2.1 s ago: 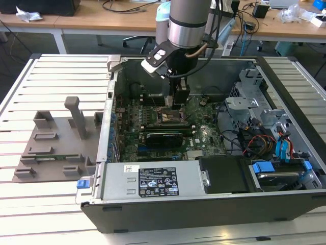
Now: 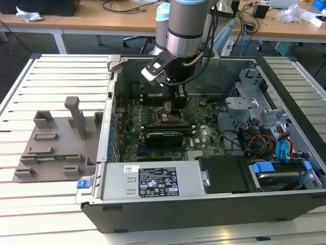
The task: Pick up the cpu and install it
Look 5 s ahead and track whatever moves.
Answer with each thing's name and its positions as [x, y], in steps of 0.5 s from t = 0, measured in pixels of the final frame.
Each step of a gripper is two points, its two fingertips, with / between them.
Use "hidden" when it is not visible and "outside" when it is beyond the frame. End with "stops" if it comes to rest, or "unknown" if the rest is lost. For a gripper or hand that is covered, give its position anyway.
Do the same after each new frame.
square silver CPU: [173, 107] [173, 108] [173, 108] [173, 109] [172, 111] [172, 112] [171, 113] stops
gripper: [174, 114]/[172, 103] [174, 115]/[172, 104] [174, 115]/[171, 105] [174, 116]/[171, 106] [173, 118]/[171, 107] [173, 117]/[171, 107] [172, 119]/[170, 109] stops

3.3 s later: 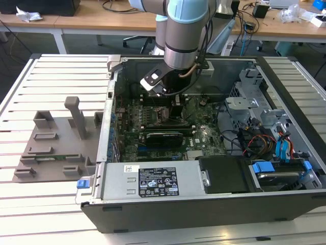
gripper: [172, 120]/[170, 110] [171, 120]/[170, 110] [171, 121]/[169, 110] [171, 121]/[169, 111] [171, 121]/[169, 110] [171, 121]/[169, 110] [172, 117]/[170, 105] [171, 113]/[170, 106] [171, 108]/[171, 106] [171, 103]/[171, 103] [172, 100]/[172, 99]

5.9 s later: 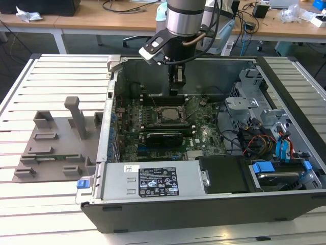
gripper: [172, 95]/[172, 95] [173, 92]/[173, 92] [173, 90]/[173, 90] [173, 88]/[173, 88] [173, 88]/[173, 88] [173, 88]/[173, 88] [174, 88]/[174, 88] [176, 88]/[176, 88] [181, 88]/[181, 88] [186, 88]/[186, 88] [188, 88]/[188, 88]

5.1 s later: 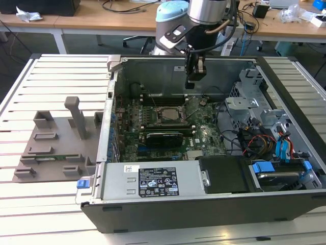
gripper: [189, 88]/[189, 88] [192, 88]/[192, 88] [194, 88]/[194, 88] [197, 88]/[197, 88] [199, 89]/[199, 88] [202, 89]/[201, 89] [203, 91]/[203, 90] [204, 93]/[204, 93] [205, 96]/[205, 96] [205, 99]/[205, 99] [204, 102]/[204, 101]

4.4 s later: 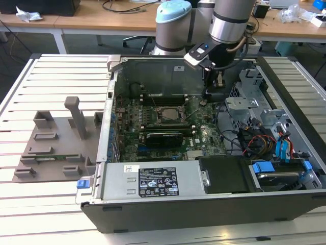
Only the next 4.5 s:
metal CPU socket cover: [187, 104] [187, 104] [187, 104] [187, 104] [186, 104] [185, 104] [182, 105] [179, 106] [176, 107] [173, 108]
gripper: [205, 99]/[205, 98] [204, 101]/[204, 101] [200, 102]/[200, 102] [198, 103]/[198, 102] [196, 103]/[196, 103] [194, 103]/[194, 103] [192, 103]/[192, 103] [190, 103]/[190, 103] [189, 103]/[189, 103] [187, 103]/[187, 103]

